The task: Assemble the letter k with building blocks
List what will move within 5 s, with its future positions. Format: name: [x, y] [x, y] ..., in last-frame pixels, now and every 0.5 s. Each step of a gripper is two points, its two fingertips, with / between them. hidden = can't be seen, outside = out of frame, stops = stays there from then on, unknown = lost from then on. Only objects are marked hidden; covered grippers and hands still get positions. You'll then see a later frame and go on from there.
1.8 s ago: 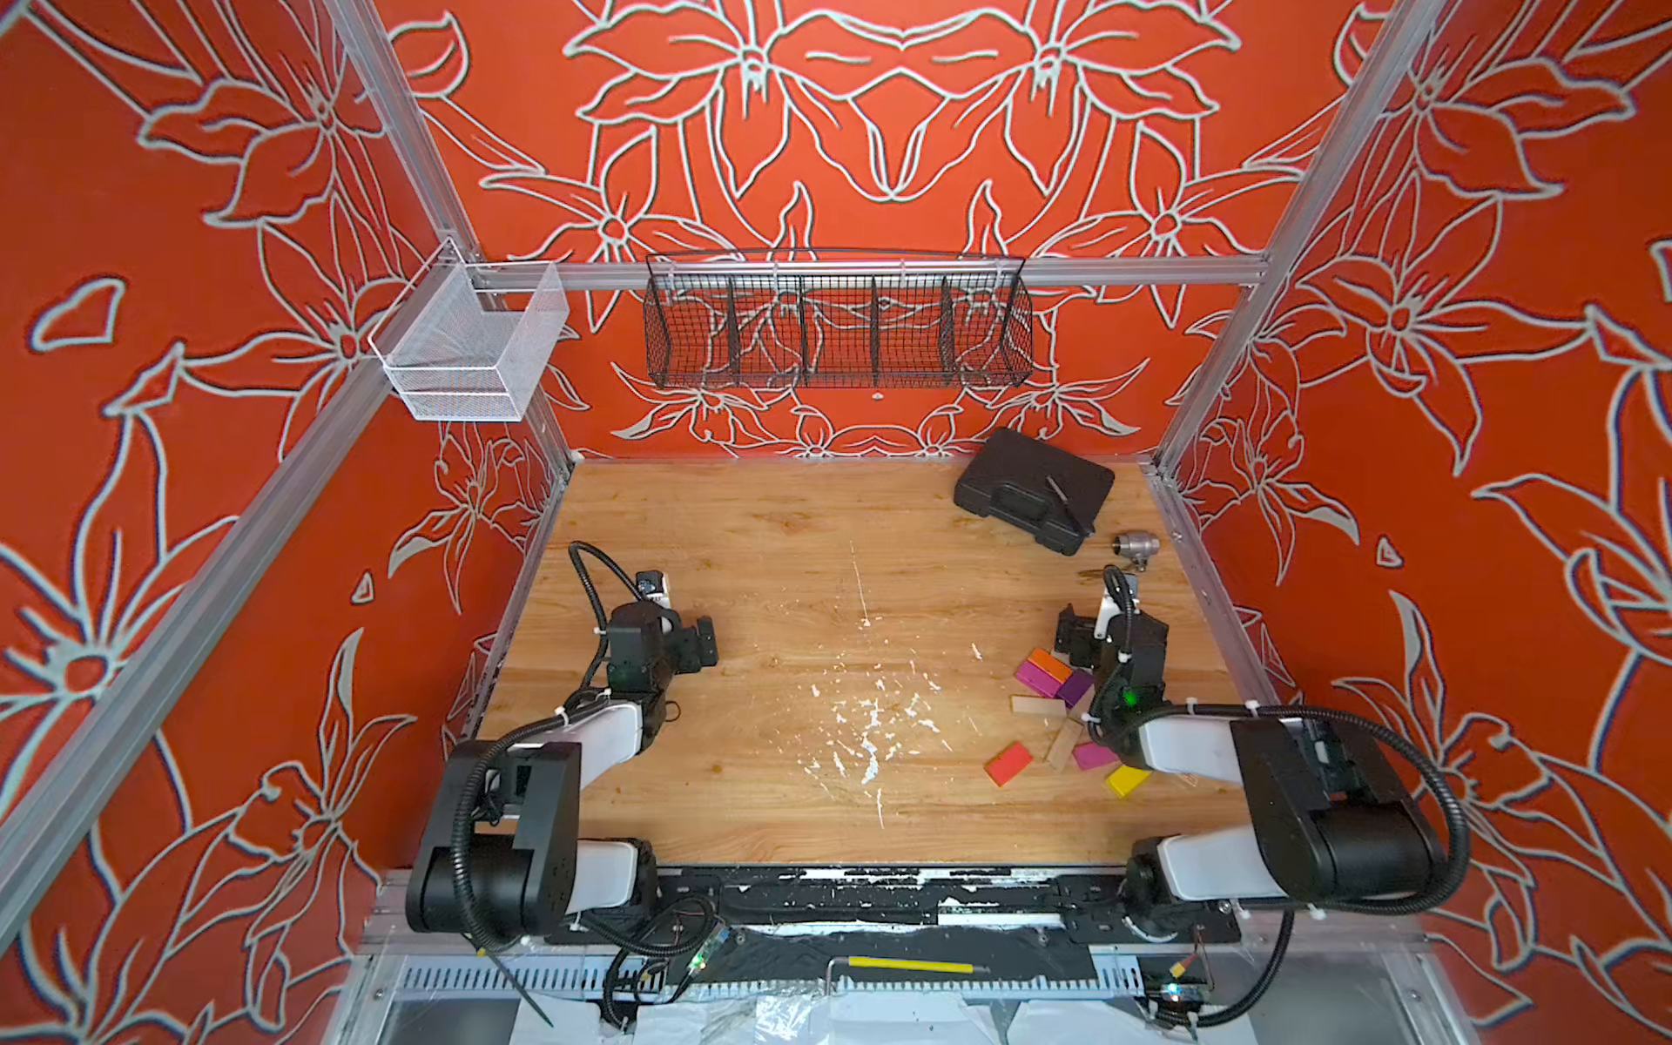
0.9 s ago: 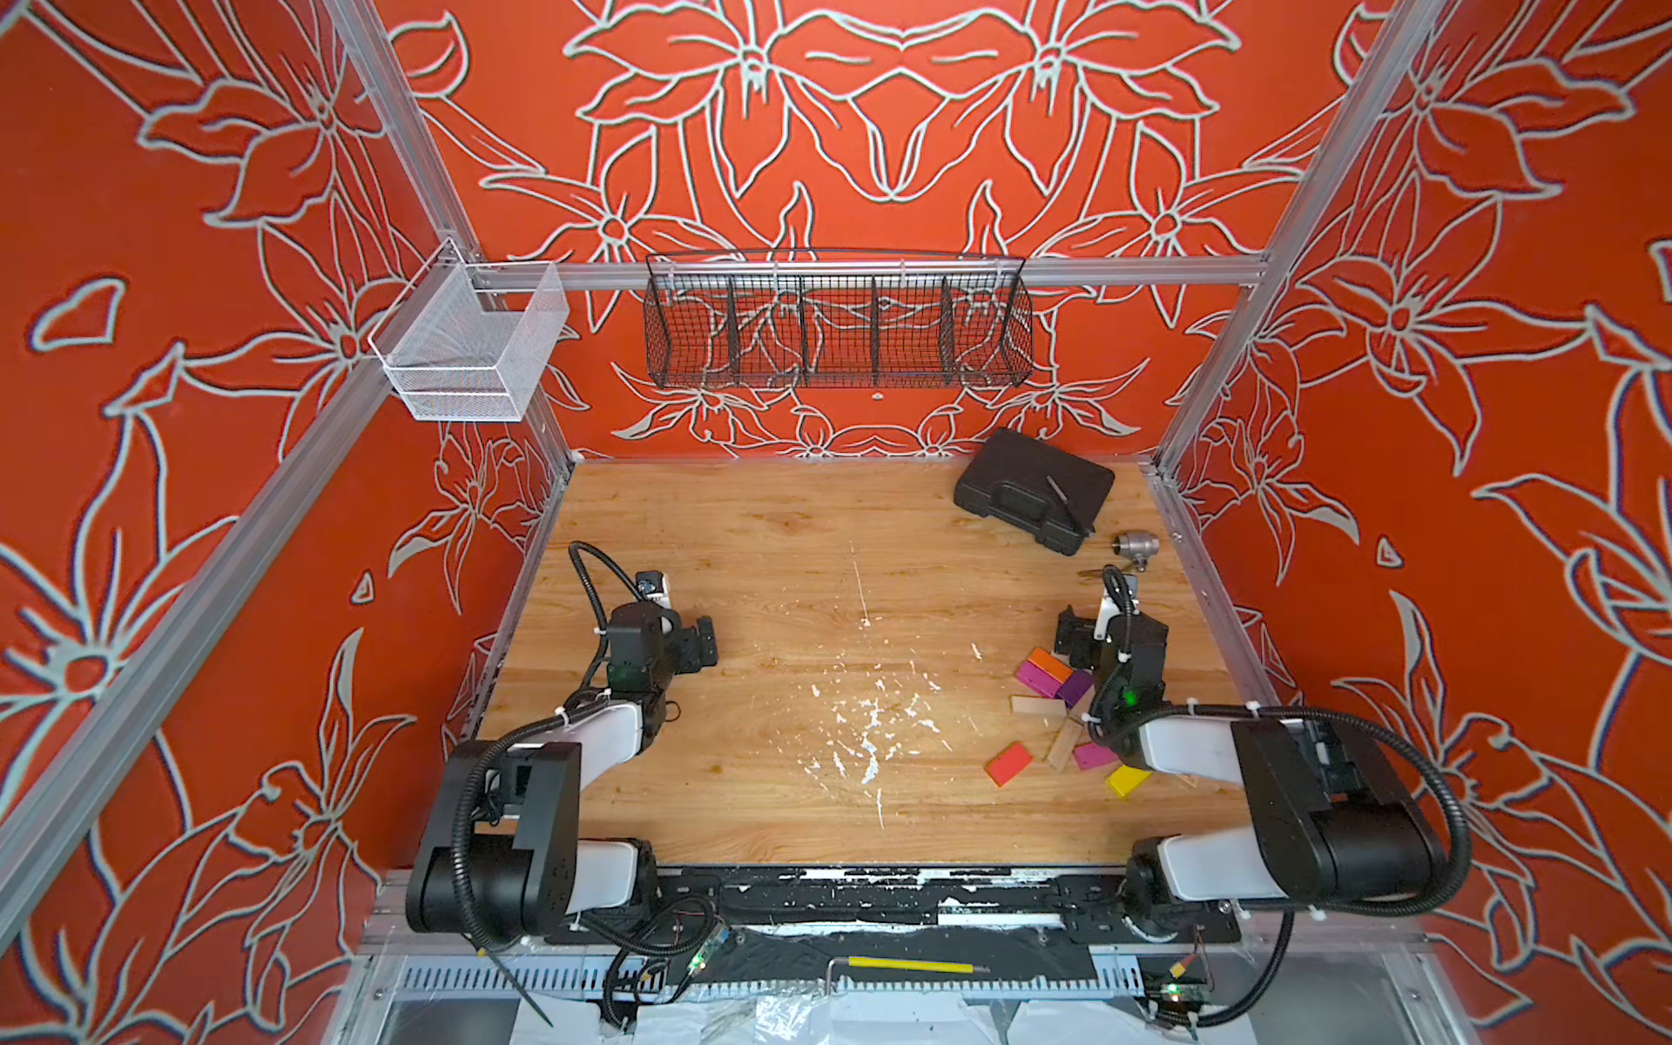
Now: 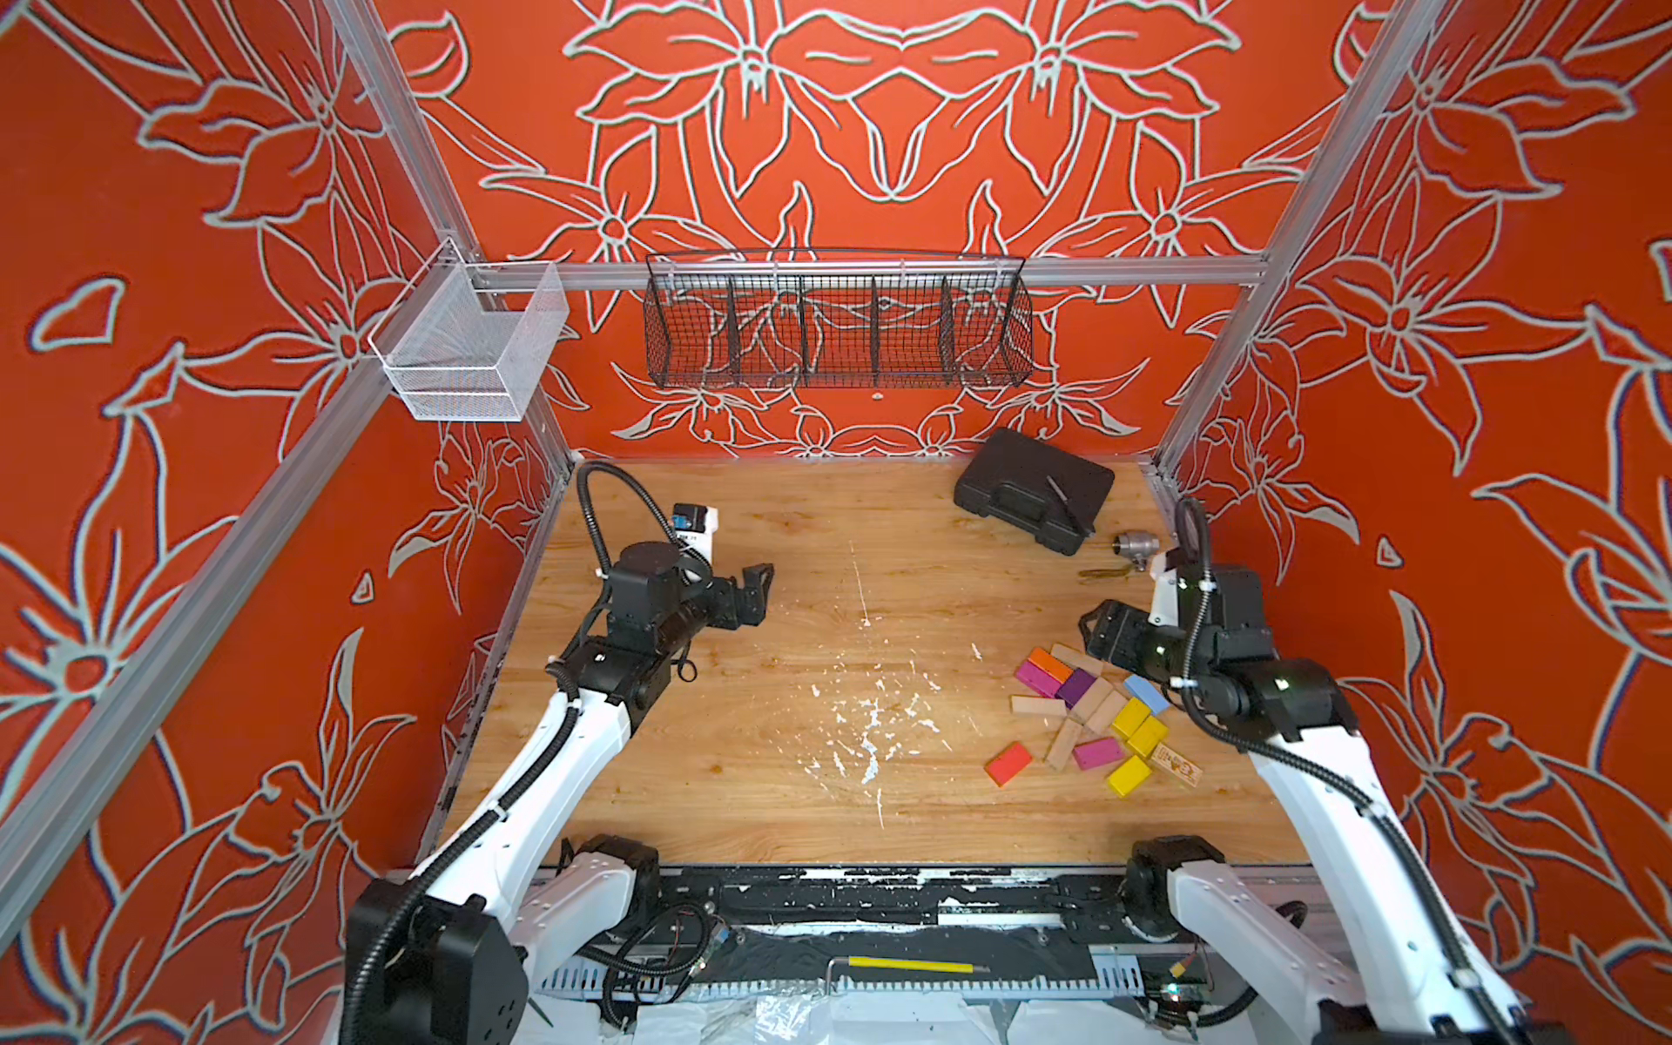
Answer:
plain wooden block: [1063, 742] [1063, 742] [1063, 742] [1063, 742] [1061, 725] [1058, 708] [1025, 667] [993, 626] [966, 594] stops
left gripper: [771, 567]/[760, 619] [875, 640]/[891, 711] [873, 682]/[879, 750] [870, 724]/[867, 789] [869, 713]/[867, 776] [867, 703]/[867, 763] [865, 683]/[868, 744] [862, 664]/[869, 726] [858, 647]/[869, 710] stops
right gripper: [1084, 651]/[1089, 611] [1082, 713]/[1095, 671] [1068, 718]/[1089, 701] [1055, 724]/[1084, 731] [1052, 708]/[1079, 716] [1048, 692]/[1074, 700] [1013, 651]/[1040, 656] [979, 610]/[1007, 612] [950, 578]/[979, 578] stops

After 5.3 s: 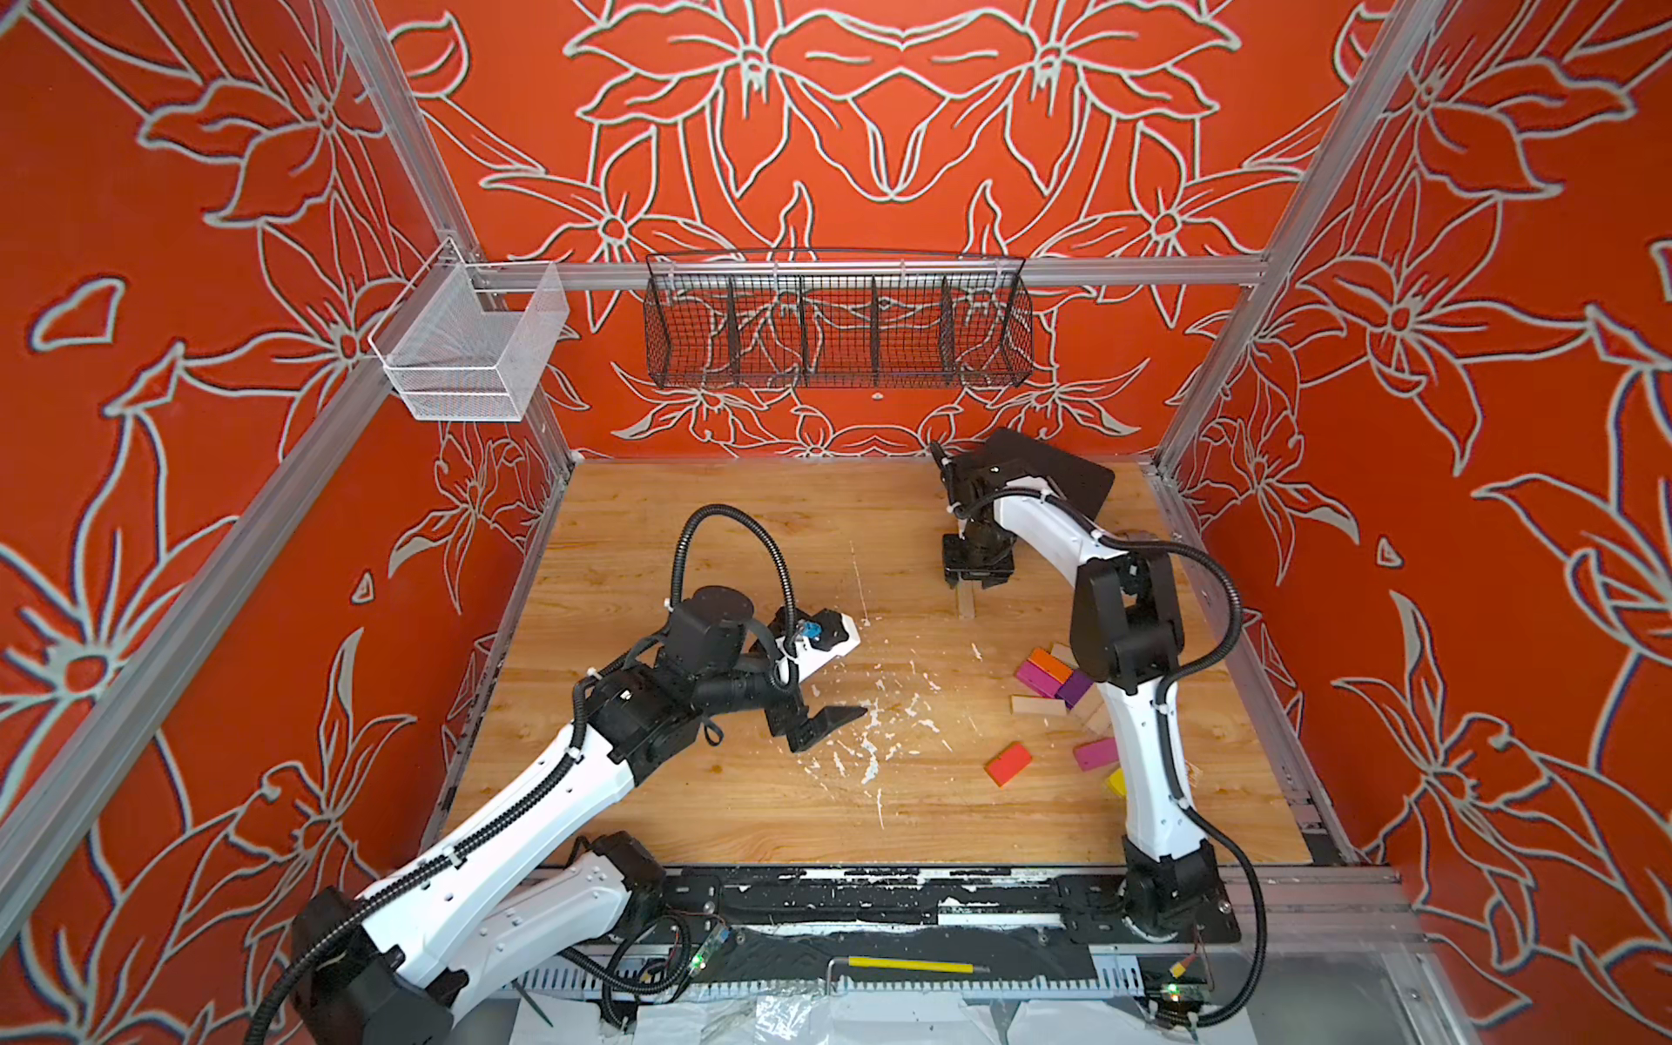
plain wooden block: [1037, 705] [1037, 705] [1037, 705] [1037, 705] [1037, 704] [1036, 707] [1037, 707] [1034, 681] [1006, 637] [980, 636] [974, 647]
left gripper: [854, 643]/[867, 708] [861, 662]/[874, 734] [869, 678]/[880, 754] [873, 683]/[883, 759] [873, 684]/[883, 760] [875, 684]/[883, 760] [879, 683]/[883, 759] [879, 677]/[882, 751] [876, 665]/[879, 737] stops
right gripper: [948, 583]/[985, 583] [1007, 641]/[1037, 653] [1036, 684]/[1065, 709] [1023, 691]/[1056, 728] [1022, 687]/[1054, 728] [1028, 690]/[1054, 724] [1035, 692]/[1055, 717] [1031, 666]/[1051, 687] [999, 626]/[1022, 637] [969, 629]/[994, 632] [959, 639]/[987, 640]

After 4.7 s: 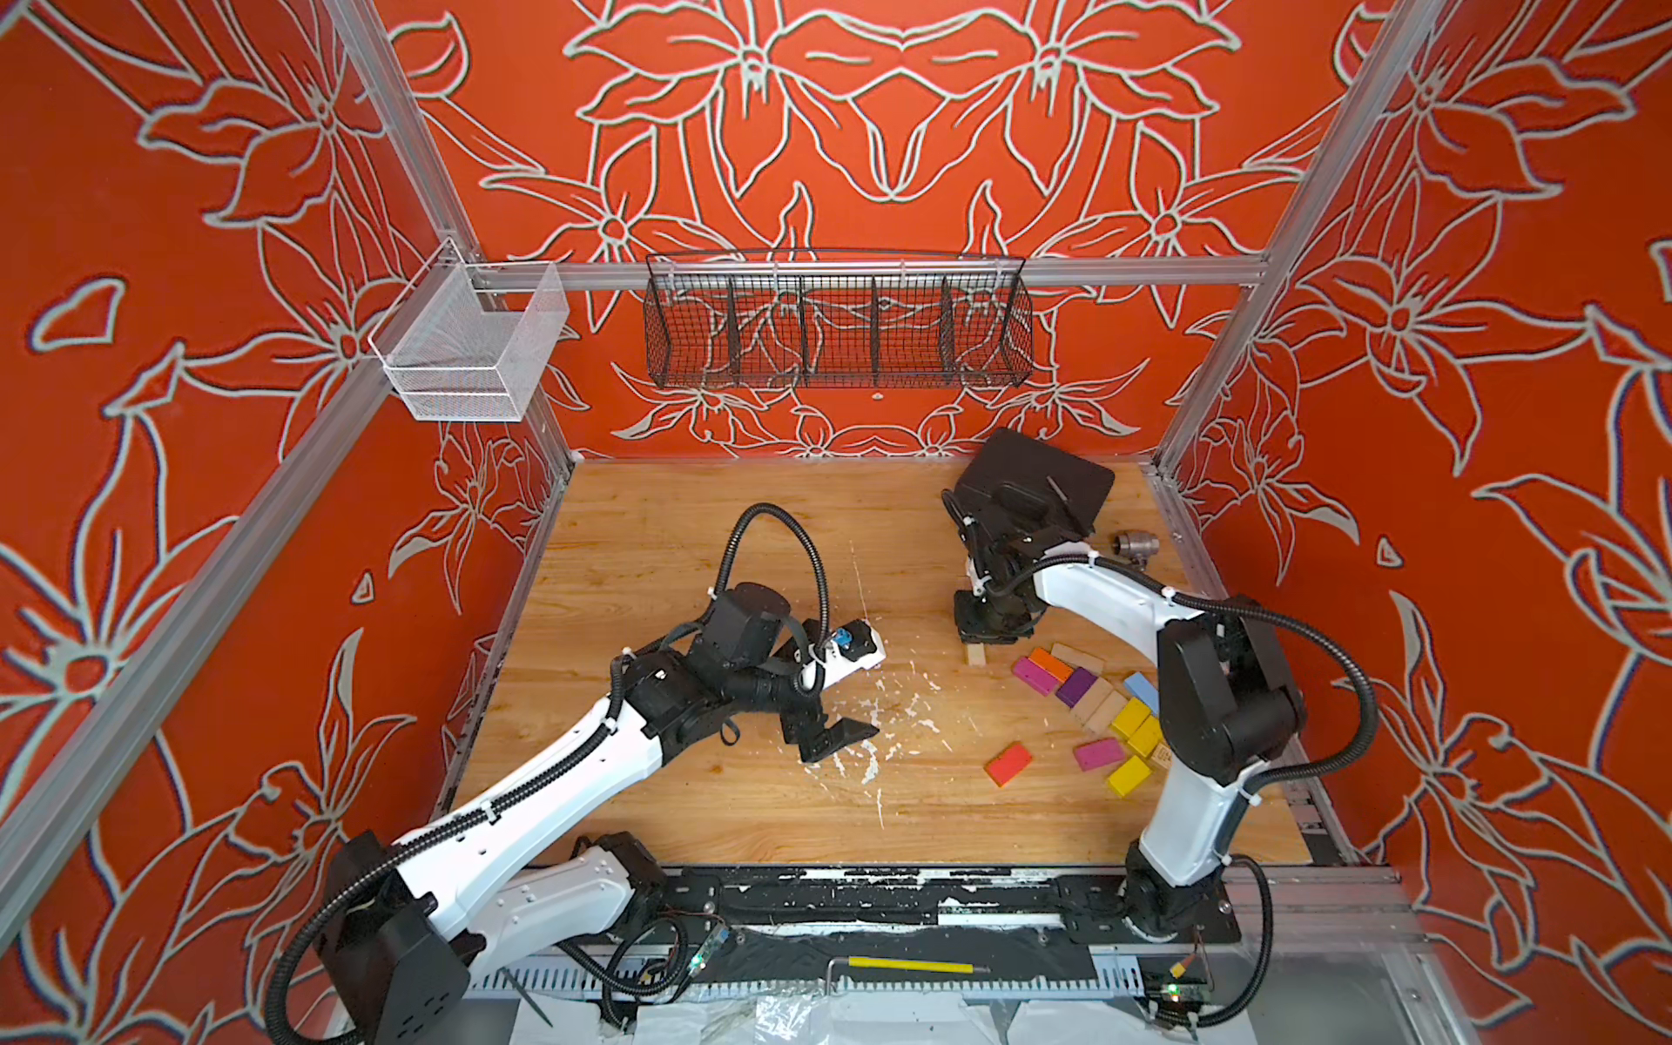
right gripper: [961, 637]/[987, 637] [958, 641]/[987, 642] [956, 643]/[987, 645] [956, 643]/[987, 643] [956, 636]/[987, 638] [956, 637]/[987, 637] [954, 633]/[985, 633] [954, 630]/[985, 632] [952, 630]/[987, 632] [980, 605]/[1008, 609] [1050, 631]/[1075, 646]

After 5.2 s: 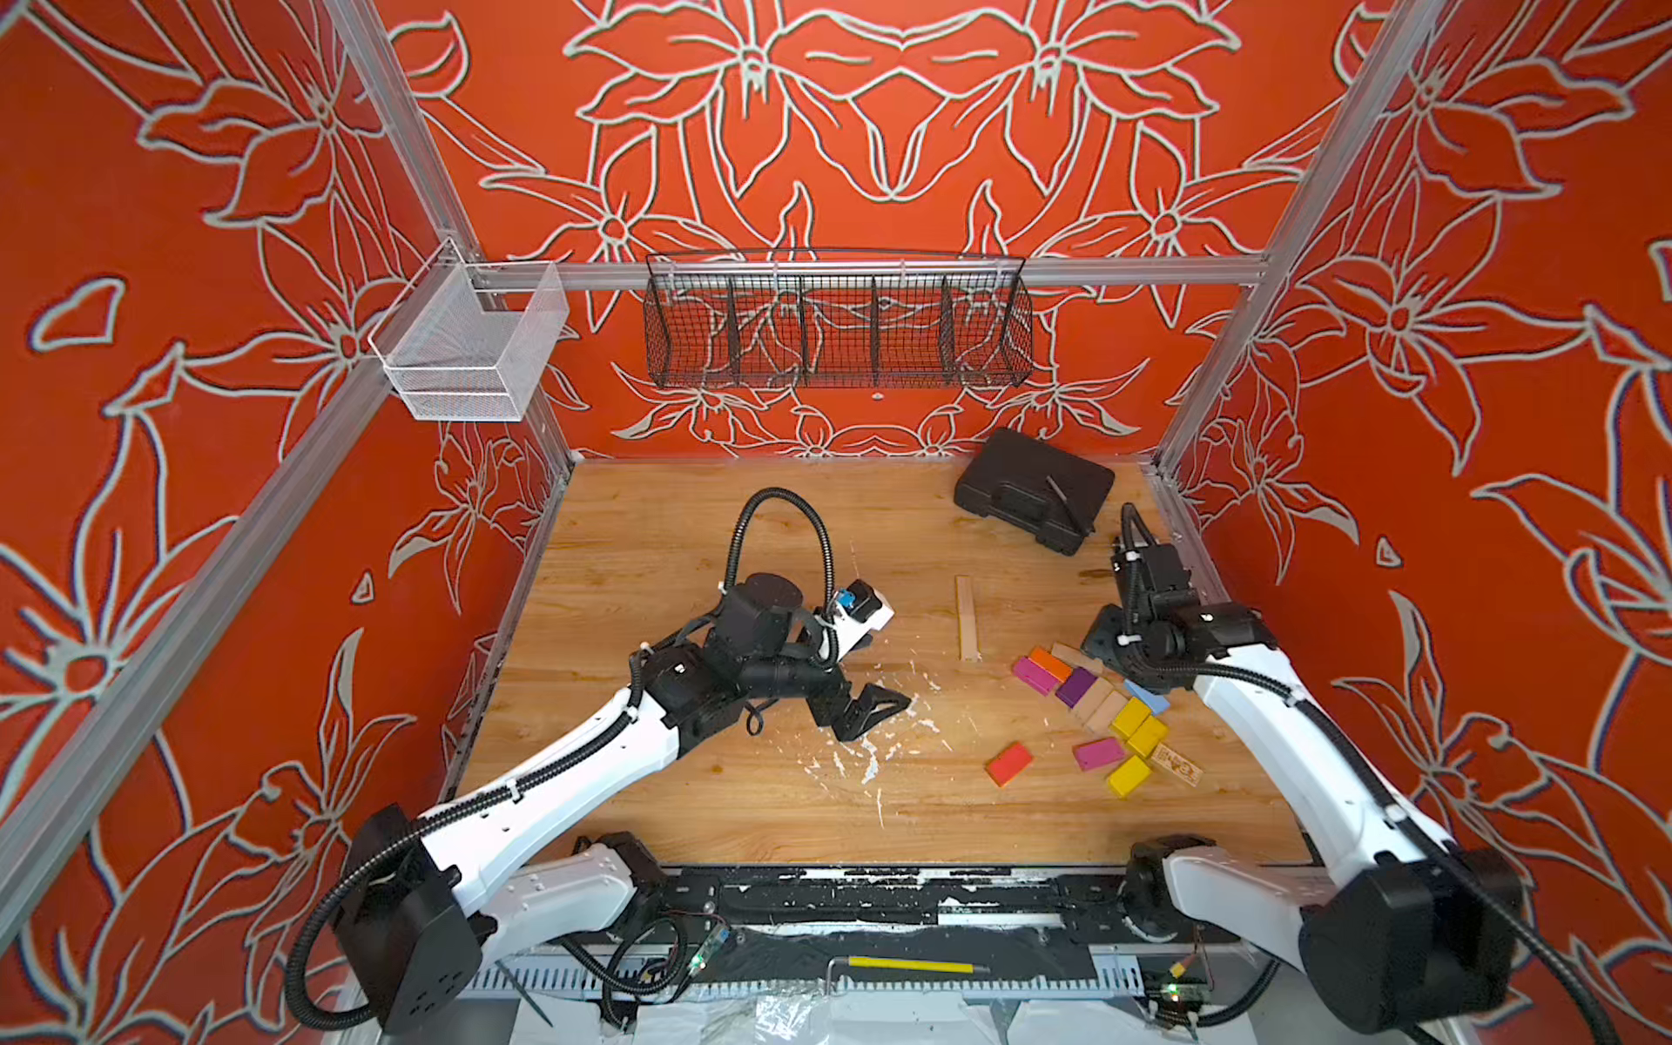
right gripper: [1087, 651]/[1110, 671] [1069, 705]/[1105, 731] [1069, 705]/[1105, 731] [1077, 711]/[1110, 734] [1078, 714]/[1110, 735] [1076, 715]/[1108, 738] [1077, 713]/[1108, 731] [1083, 706]/[1112, 724] [1064, 680]/[1090, 695] [1009, 698]/[1036, 709] [978, 712]/[1007, 719]

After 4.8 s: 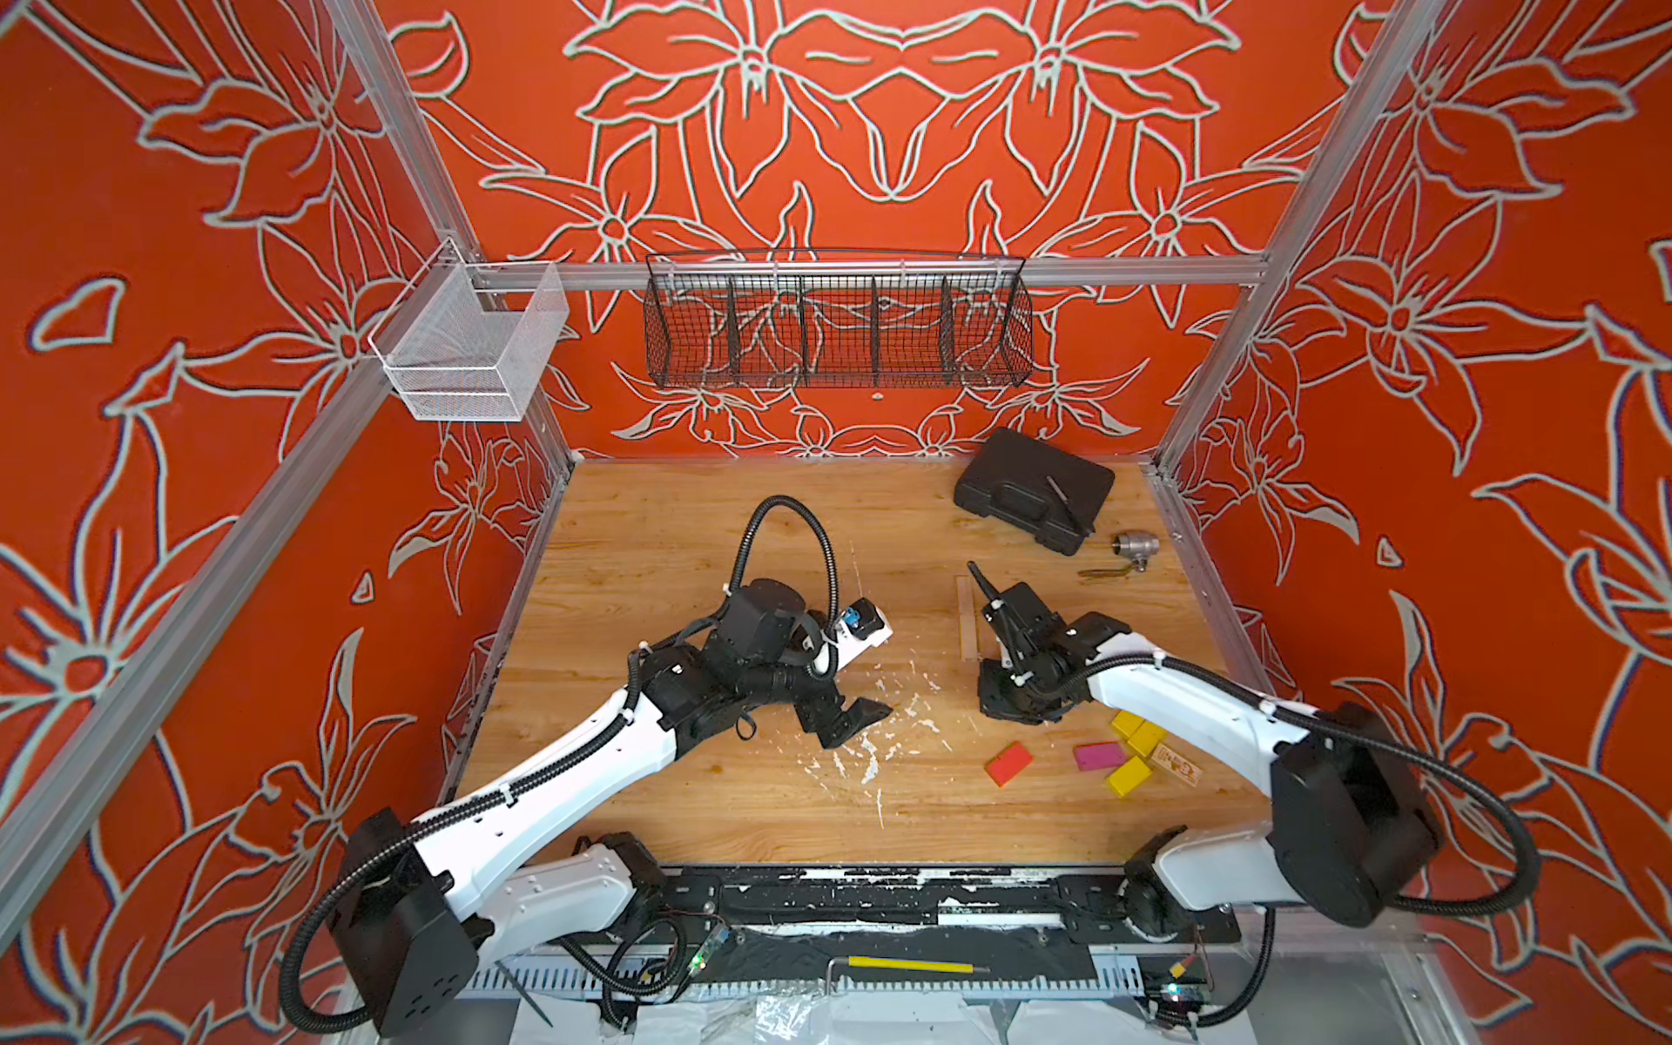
right gripper: [985, 711]/[1014, 718] [969, 714]/[1000, 720] [959, 711]/[991, 716] [960, 696]/[992, 702] [961, 682]/[993, 687] stops

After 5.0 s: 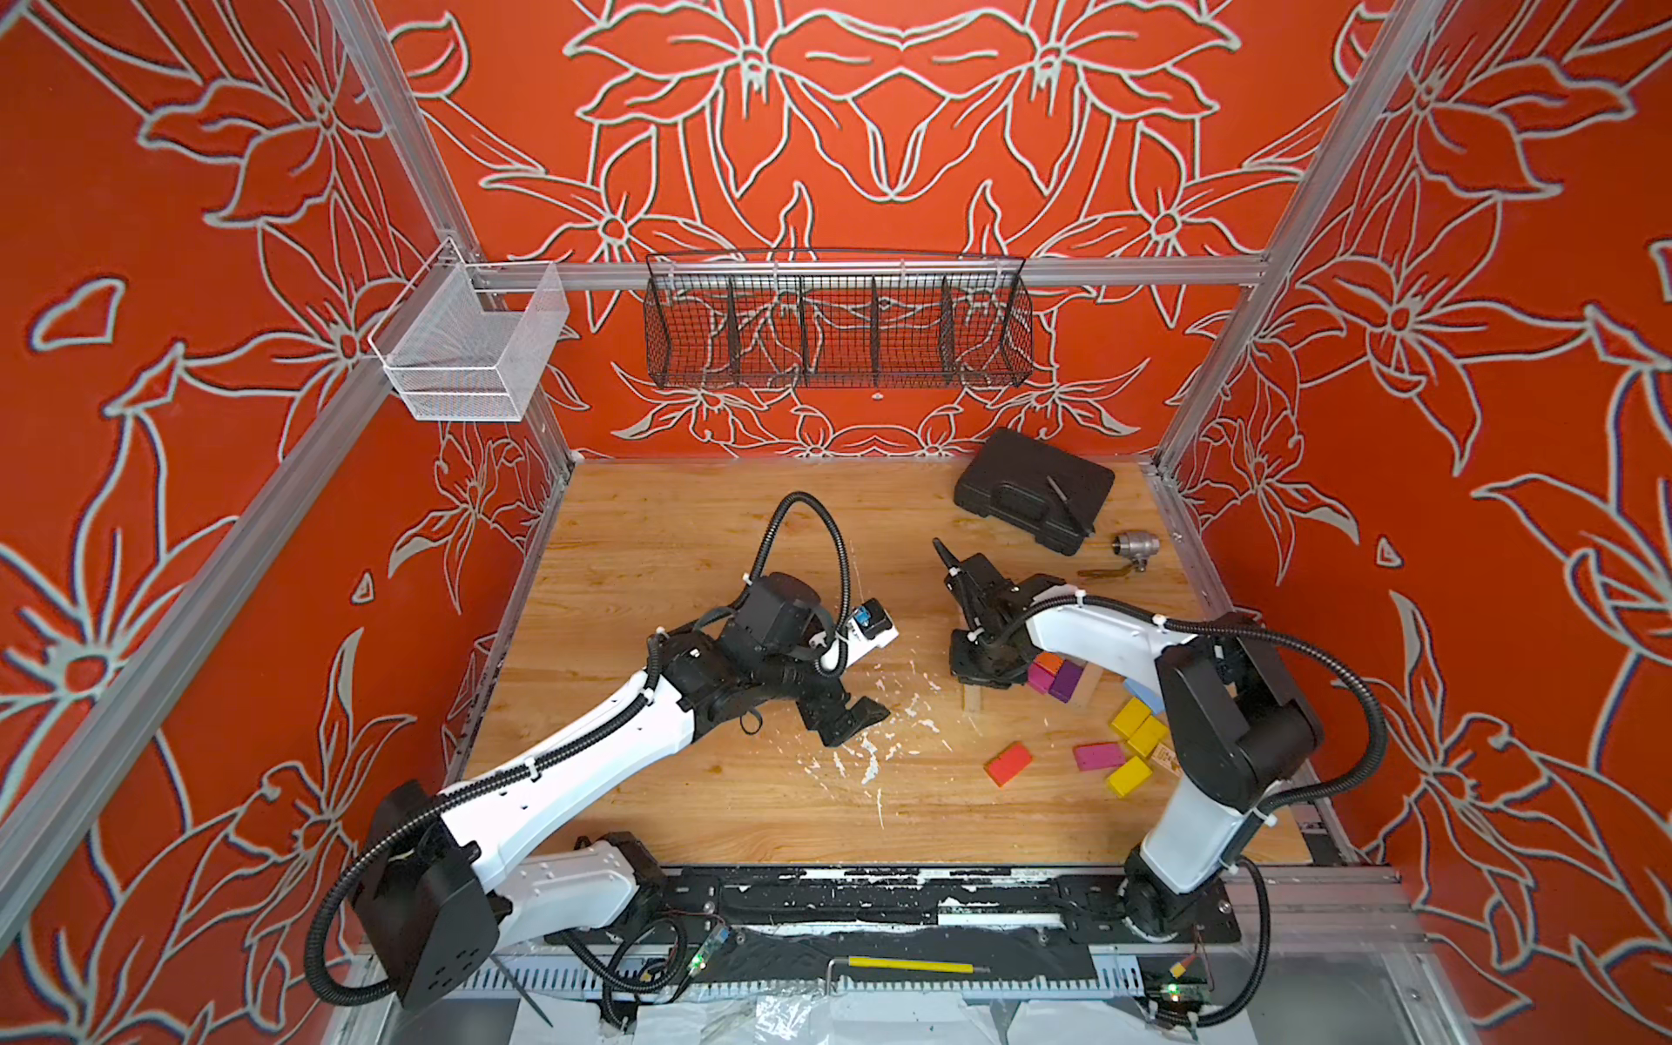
left gripper: [888, 643]/[891, 711] [888, 643]/[891, 711] [888, 643]/[891, 711] [888, 643]/[891, 711] [890, 649]/[897, 720] [896, 678]/[904, 751] [899, 696]/[905, 768] stops
right gripper: [956, 679]/[990, 684] [956, 679]/[990, 684] [956, 676]/[989, 681] [955, 674]/[989, 679] [988, 649]/[1018, 657] [1017, 651]/[1048, 660] [1012, 670]/[1049, 670] stops

